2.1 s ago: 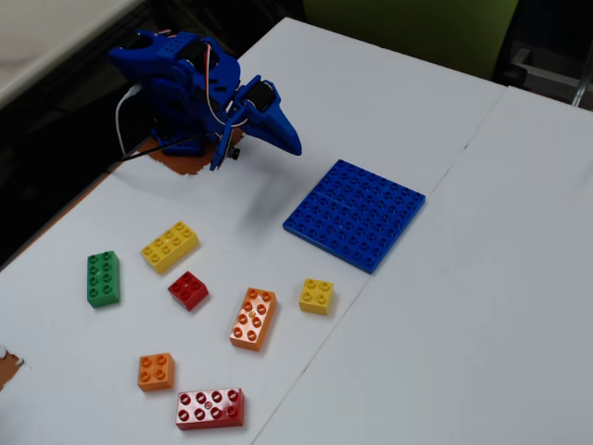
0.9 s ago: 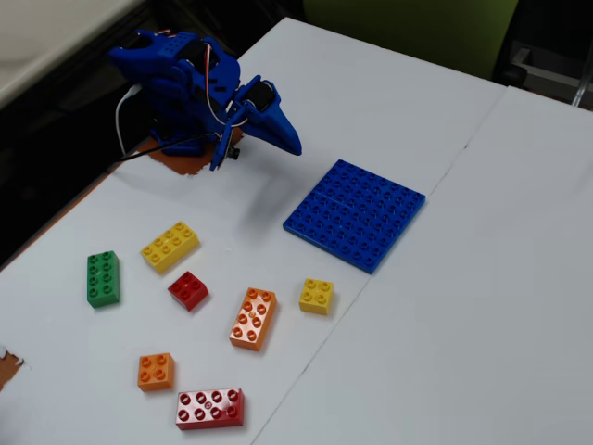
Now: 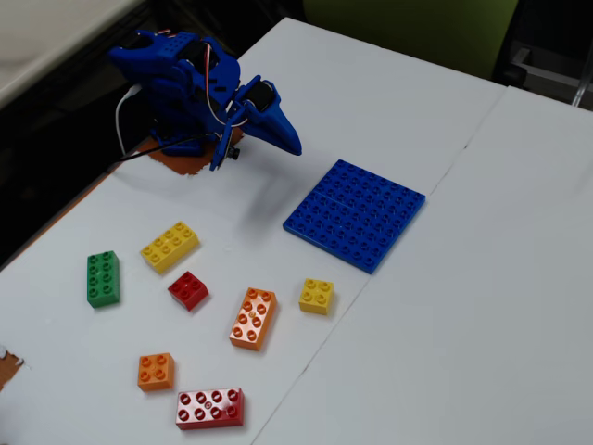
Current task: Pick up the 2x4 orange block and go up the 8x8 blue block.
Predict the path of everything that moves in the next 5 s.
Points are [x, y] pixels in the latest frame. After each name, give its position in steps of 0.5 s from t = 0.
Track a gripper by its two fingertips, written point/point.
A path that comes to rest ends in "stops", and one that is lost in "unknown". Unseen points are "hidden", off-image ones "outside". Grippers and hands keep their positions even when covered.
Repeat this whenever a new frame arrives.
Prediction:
gripper: [297, 164]/[297, 164] [303, 161]/[303, 161] [301, 152]/[301, 152] [300, 161]/[300, 161] [299, 190]/[301, 190] [282, 227]/[284, 227] [256, 270]/[265, 269] [244, 298]/[269, 297] [242, 316]/[269, 315] [231, 321]/[268, 321] [234, 326]/[270, 328]

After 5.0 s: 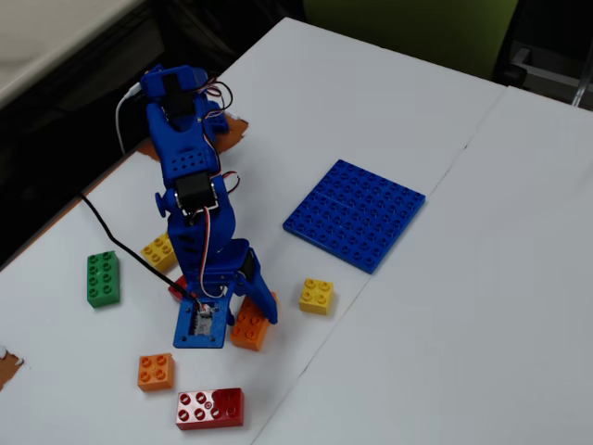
orange 2x4 brick: [253, 319] [252, 317] [253, 303] [262, 265] [282, 211] [321, 156] [348, 134] [358, 141] [358, 147] [358, 153] [358, 156]
gripper: [234, 326]/[270, 328] [239, 328]/[263, 329] [243, 325]/[266, 325] [255, 279]/[280, 275] [272, 228]/[297, 220] [316, 170]/[340, 157] [347, 145]/[365, 129] [359, 158]/[374, 143] [358, 163]/[373, 148] [360, 168]/[374, 152] [360, 170]/[374, 155]

